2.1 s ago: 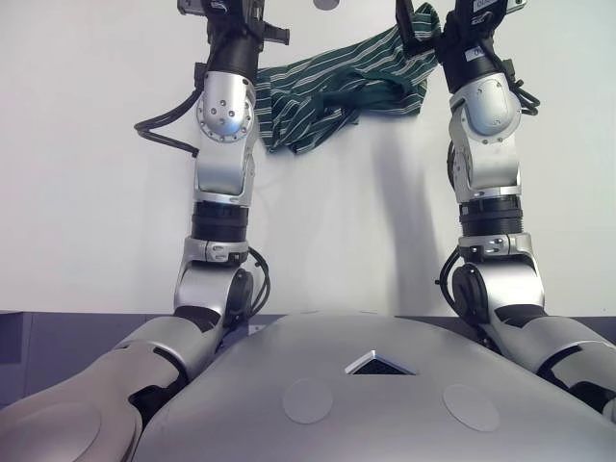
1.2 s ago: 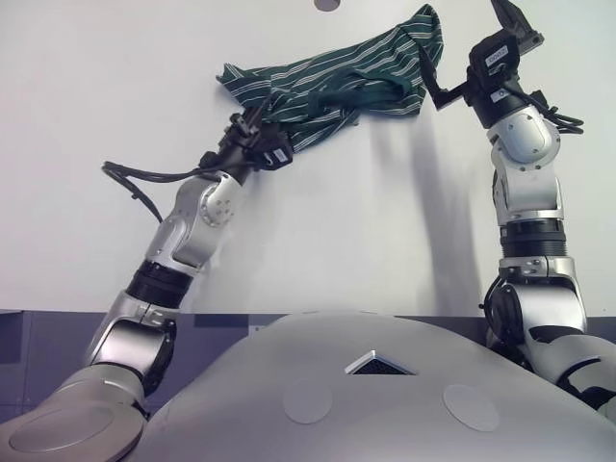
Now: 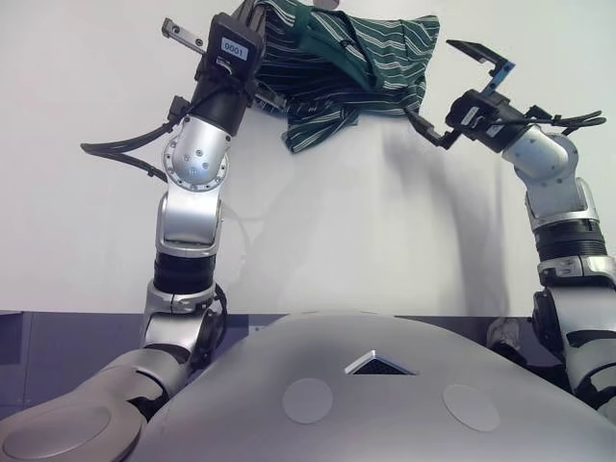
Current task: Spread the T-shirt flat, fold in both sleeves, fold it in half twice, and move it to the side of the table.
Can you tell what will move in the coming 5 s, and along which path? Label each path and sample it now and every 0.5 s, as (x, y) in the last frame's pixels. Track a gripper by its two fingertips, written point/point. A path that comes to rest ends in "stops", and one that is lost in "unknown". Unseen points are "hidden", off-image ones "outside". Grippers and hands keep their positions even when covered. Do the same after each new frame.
green striped T-shirt: (342, 66) (342, 63) (342, 62) (353, 39) (360, 34) (359, 46) (358, 57) (380, 174) (387, 191) (358, 135) (349, 123)
left gripper: (254, 0)/(264, 2) (262, 0)/(271, 0) (262, 0)/(271, 0) outside outside outside (289, 90)/(289, 99) (286, 230)/(280, 249) (315, 124)/(316, 141) (307, 18)/(311, 25) (255, 85)/(278, 87)
right gripper: (403, 109)/(447, 41) (375, 105)/(398, 59) (397, 74)/(403, 61) outside outside outside (473, 136)/(473, 129) (481, 264)/(469, 241) (446, 151)/(449, 139) (425, 23)/(433, 21) (447, 15)/(468, 8)

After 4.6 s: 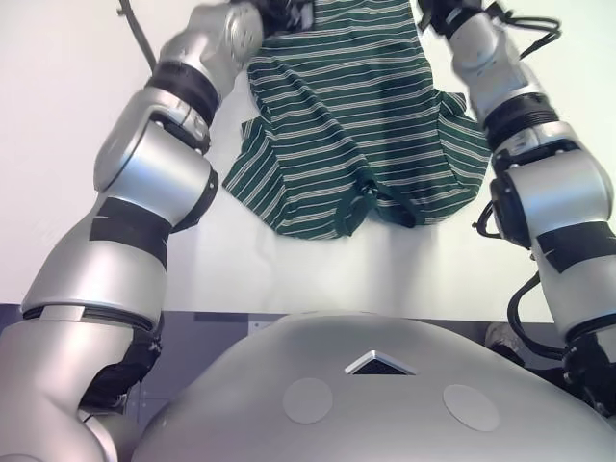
green striped T-shirt: (351, 121) (348, 123) (346, 124) (346, 123) (346, 121) (346, 120) (346, 119) (346, 119) (344, 119) (342, 118) (339, 117)
left gripper: (303, 0)/(308, 6) (243, 106)/(271, 107) (199, 188)/(241, 185) (215, 172)/(244, 173) (231, 157)/(246, 160) (257, 149)/(261, 154) (303, 149)/(308, 153) (241, 30)/(251, 30) (230, 0)/(241, 0) (238, 0)/(248, 0) (245, 0)/(255, 0)
right gripper: (422, 0)/(430, 0) (453, 19)/(477, 10) (478, 35)/(514, 18) (476, 35)/(512, 19) (474, 35)/(510, 20) (469, 36)/(504, 21) (477, 30)/(514, 16) (463, 110)/(505, 106) (442, 131)/(474, 129) (420, 132)/(440, 128) (398, 132)/(405, 128)

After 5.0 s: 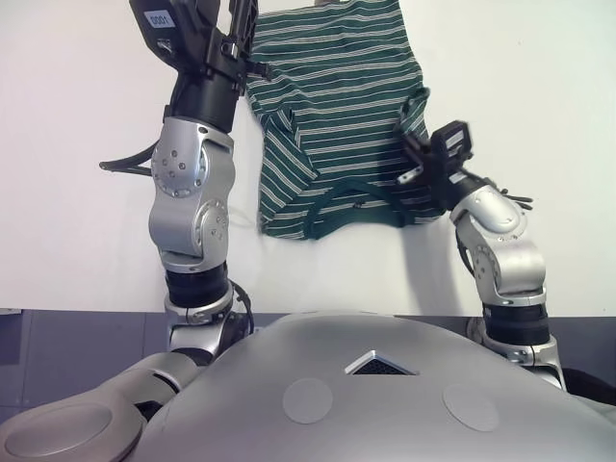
green striped T-shirt: (339, 117) (338, 116) (337, 117) (335, 119) (335, 119) (340, 137) (359, 203) (355, 163) (354, 142) (355, 147) (358, 168)
left gripper: (245, 0)/(255, 0) (261, 60)/(277, 103) (274, 132)/(283, 179) (284, 195)/(280, 225) (285, 196)/(284, 219) (279, 222)/(278, 230) (281, 276)/(278, 283) (289, 137)/(287, 145) (276, 101)/(278, 107) outside outside
right gripper: (398, 132)/(405, 128) (450, 98)/(478, 61) (462, 140)/(485, 99) (446, 211)/(451, 184) (431, 198)/(432, 179) (440, 216)/(440, 209) (491, 273)/(489, 264) (437, 146)/(437, 138) (409, 86)/(413, 74) (347, 67)/(360, 38) (318, 256)/(312, 228)

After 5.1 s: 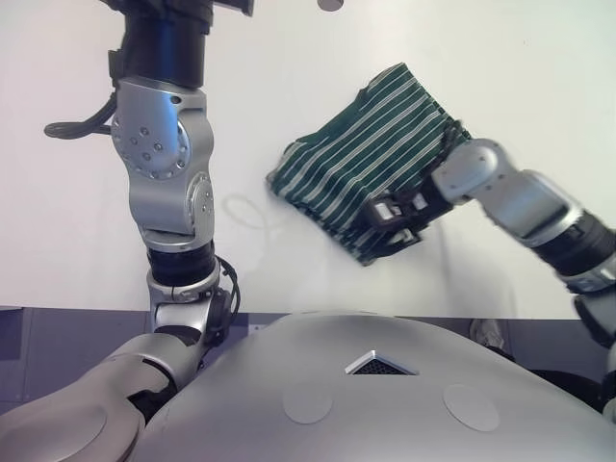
green striped T-shirt: (375, 166) (461, 162) (460, 152) (402, 141) (375, 137) (372, 138) (370, 138) (369, 154) (375, 214) (372, 197) (377, 177)
left gripper: outside (363, 11)/(379, 34) (377, 22)/(392, 45) (322, 19)/(339, 51) (317, 118)/(323, 152) (339, 187)/(335, 216) (344, 198)/(339, 215) (339, 223)/(334, 230) (328, 258)/(323, 272) (319, 192)/(317, 202) (346, 154)/(346, 164)
right gripper: (364, 256)/(353, 227) (513, 224)/(490, 185) (416, 144)/(413, 114) (411, 90)/(419, 43) (440, 144)/(449, 95) (449, 195)/(454, 157) (435, 195)/(437, 173) (436, 208)/(435, 200) (475, 244)/(471, 237) (446, 182)/(443, 173) (444, 133)/(457, 124)

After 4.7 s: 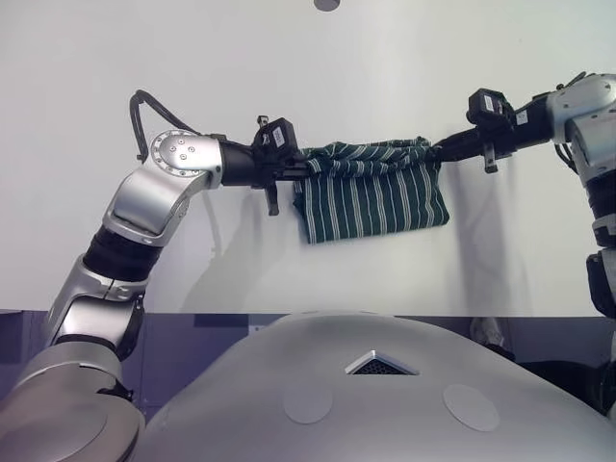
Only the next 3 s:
green striped T-shirt: (371, 190) (381, 168) (391, 147) (272, 99) (200, 71) stops
left gripper: (316, 166)/(315, 174) (366, 146)/(368, 156) (416, 126)/(421, 139) (269, 65)/(278, 71) (191, 24)/(210, 26) (216, 13)/(255, 14) (241, 2)/(300, 2)
right gripper: (434, 157)/(432, 148) (451, 117)/(474, 108) (468, 78)/(515, 67) (529, 29)/(578, 25) (549, 4)/(601, 4) (511, 15)/(565, 12) (472, 26)/(529, 21)

